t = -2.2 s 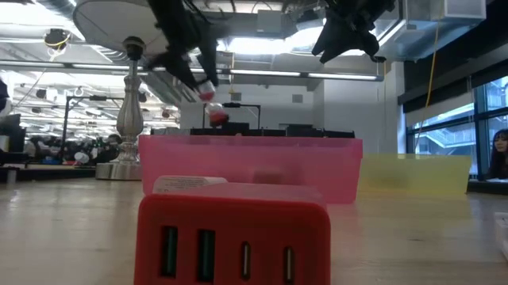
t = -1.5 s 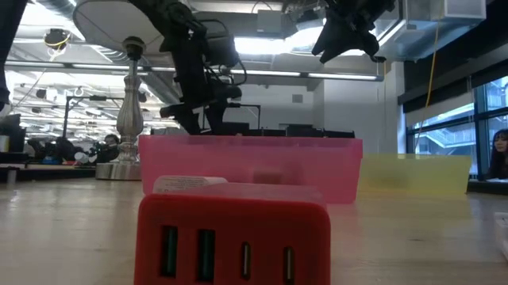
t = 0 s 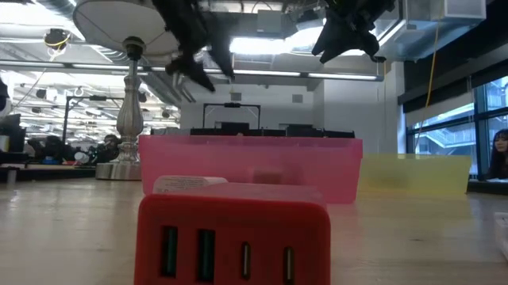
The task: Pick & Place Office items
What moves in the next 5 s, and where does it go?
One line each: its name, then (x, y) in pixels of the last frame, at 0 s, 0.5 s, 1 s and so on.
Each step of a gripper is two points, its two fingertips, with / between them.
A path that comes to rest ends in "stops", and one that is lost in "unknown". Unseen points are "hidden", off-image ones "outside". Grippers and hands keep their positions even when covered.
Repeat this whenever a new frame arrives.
robot's left gripper: (216, 91)/(234, 80) (184, 14)/outside outside (75, 19)/outside (22, 54)/outside outside outside outside outside outside outside

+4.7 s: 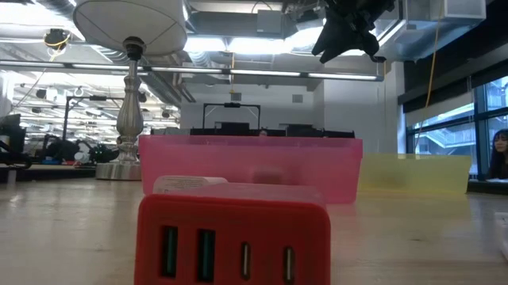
robot's left gripper: outside (53, 90)/(31, 76) (190, 76)/(205, 66) (220, 131)/(236, 124) (216, 159)/(235, 155) (216, 162)/(235, 156) (220, 152)/(244, 142) (202, 83)/(222, 49) (35, 82)/outside outside outside

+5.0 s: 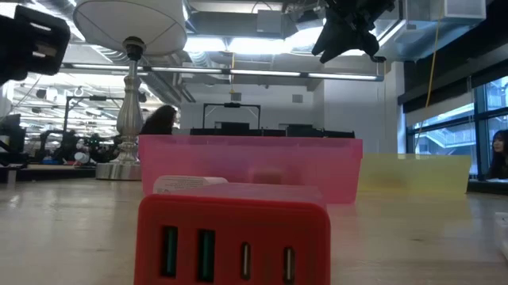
small white and pink box: hidden hidden hidden hidden (159, 44) (192, 74) (234, 111) hidden hidden hidden hidden
robot's left gripper: outside outside outside outside (139, 63)/(83, 58) (249, 71)/(246, 73) (246, 118)/(252, 119) (218, 142)/(229, 141) (210, 148)/(222, 147) (210, 148)/(222, 147) (200, 157)/(210, 155)

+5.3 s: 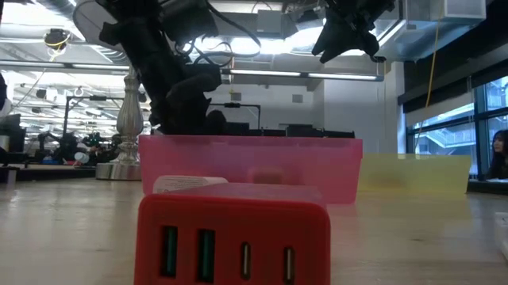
robot's left gripper: (200, 157)/(211, 155) (199, 158)/(212, 154) (223, 128)/(234, 114) (198, 96)/(163, 70) (117, 106)/(81, 59) (54, 69)/outside outside outside outside outside (192, 46)/(199, 33)

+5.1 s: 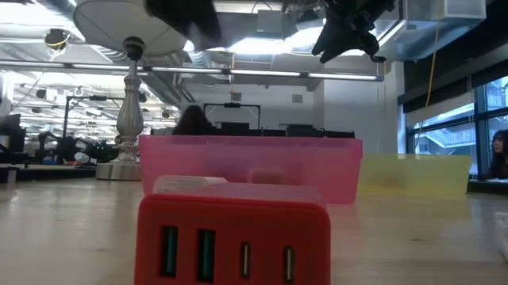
dark glossy box: (213, 32) (220, 120) (225, 160) (227, 164) stops
robot's left gripper: (208, 49)/(217, 40) (203, 126)/(212, 128) (207, 159)/(219, 159) (200, 161)/(221, 158) (226, 128)/(251, 116) (232, 65)/(254, 48) outside outside outside outside outside
robot's right gripper: (314, 54)/(321, 61) (314, 54)/(321, 61) (313, 54)/(321, 61) (313, 54)/(321, 61) (312, 52)/(320, 60) (298, 29)/(304, 43) outside (459, 38)/(386, 69) outside/(451, 161) outside/(463, 220) outside/(440, 64)

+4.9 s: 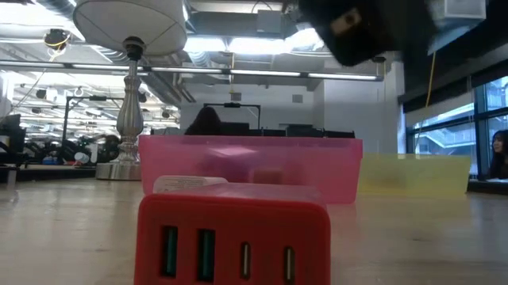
clear box with tan contents: (503, 235) (503, 235) (503, 235) (451, 138) (394, 66) (372, 96) (381, 152) (387, 179) (390, 184) stops
robot's right gripper: outside/(409, 77) outside outside outside (393, 41)/(370, 58) (385, 107)/(380, 107) (373, 142)/(380, 141) (373, 163)/(384, 164) (373, 174)/(385, 174) (345, 145)/(359, 148) (320, 102)/(334, 119)

